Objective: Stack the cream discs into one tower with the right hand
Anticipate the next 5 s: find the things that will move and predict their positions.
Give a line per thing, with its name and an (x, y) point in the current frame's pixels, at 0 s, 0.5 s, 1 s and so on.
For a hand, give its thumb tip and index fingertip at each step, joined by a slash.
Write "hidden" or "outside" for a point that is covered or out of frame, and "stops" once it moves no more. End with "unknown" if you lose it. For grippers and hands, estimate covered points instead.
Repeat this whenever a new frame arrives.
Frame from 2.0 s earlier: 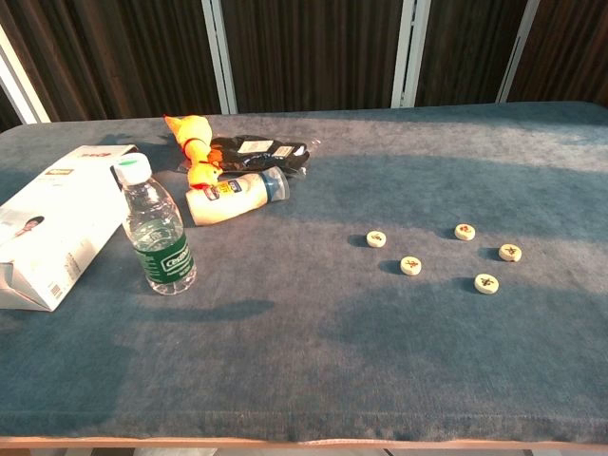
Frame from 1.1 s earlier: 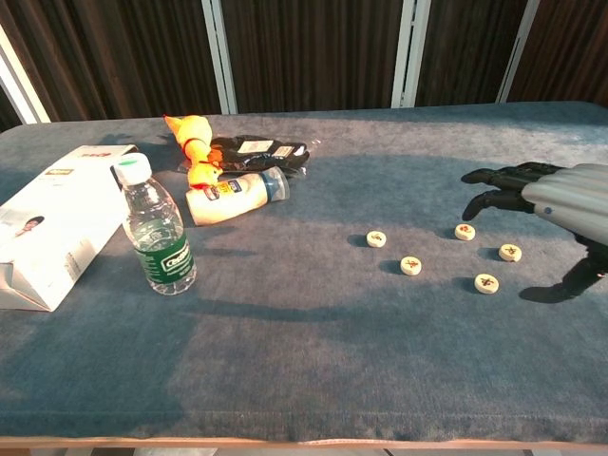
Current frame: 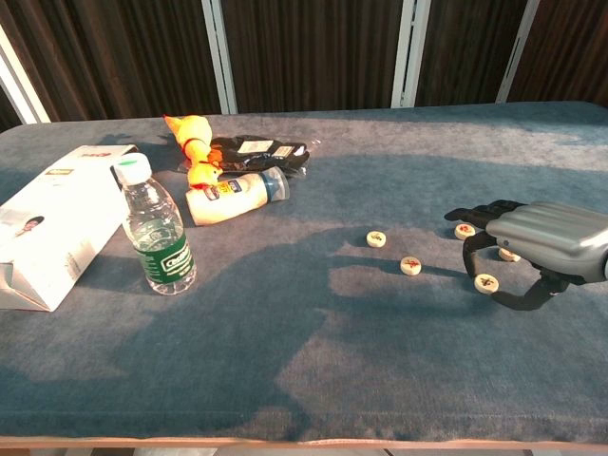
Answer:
cream disc with black character: (486, 284) (489, 270) (514, 234) (513, 244) (512, 246) (511, 247) hidden hidden (511, 247) stops
cream disc with red character: (410, 266) (410, 266) (410, 266) (410, 266) (410, 266) (410, 266) (410, 266) (409, 263) (447, 234) (504, 232) (515, 237)
right robot hand: (493, 295)/(473, 276) (494, 282)/(478, 262) (517, 243)/(504, 226) (516, 253)/(503, 236) (508, 248)/(488, 225) (458, 259)/(435, 234) (421, 272)/(403, 251) (415, 272)/(401, 254) (454, 243)/(440, 226) (510, 240)/(496, 225) (522, 244)/(503, 224)

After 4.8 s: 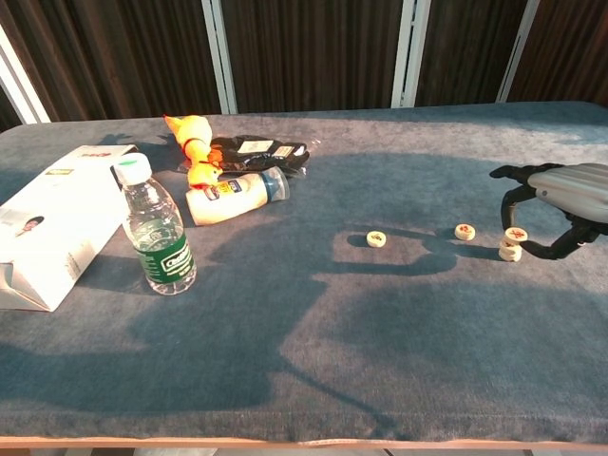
cream disc with black character: (376, 239) (376, 239) (376, 239) (376, 239) (376, 239) (382, 232) (460, 223) (519, 224) (522, 232) stops
right robot hand: (522, 244)/(507, 228) (522, 243)/(497, 219) (450, 228)/(428, 204) (400, 234)/(384, 216) (382, 244)/(370, 228) (386, 241)/(375, 225) (466, 232)/(451, 216) (526, 232)/(510, 217) (528, 240)/(512, 226) (527, 242)/(505, 222) (509, 214)/(484, 191)

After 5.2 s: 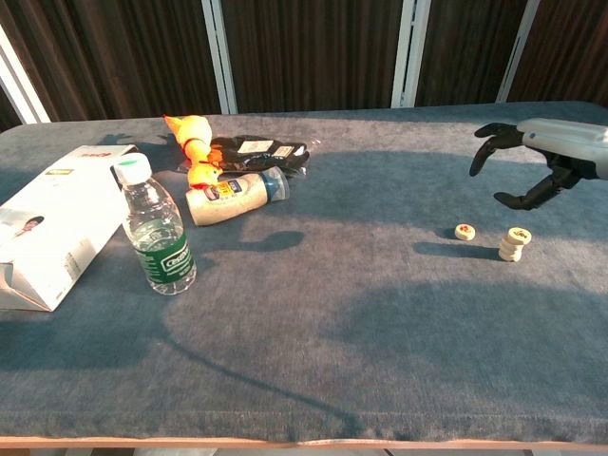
cream disc with red character: (465, 232) (465, 232) (465, 232) (465, 232) (465, 233) (457, 224) (511, 215) (548, 215) (534, 223) (522, 227) (519, 228)
right robot hand: (496, 196)/(472, 174) (473, 220)/(453, 194) (471, 234)/(455, 213) (468, 241)/(454, 223) (469, 242)/(459, 225) (459, 233)/(451, 217) (515, 226)/(503, 207) (553, 225)/(540, 206) (539, 232)/(528, 214) (527, 235)/(513, 216) (557, 225)/(524, 181)

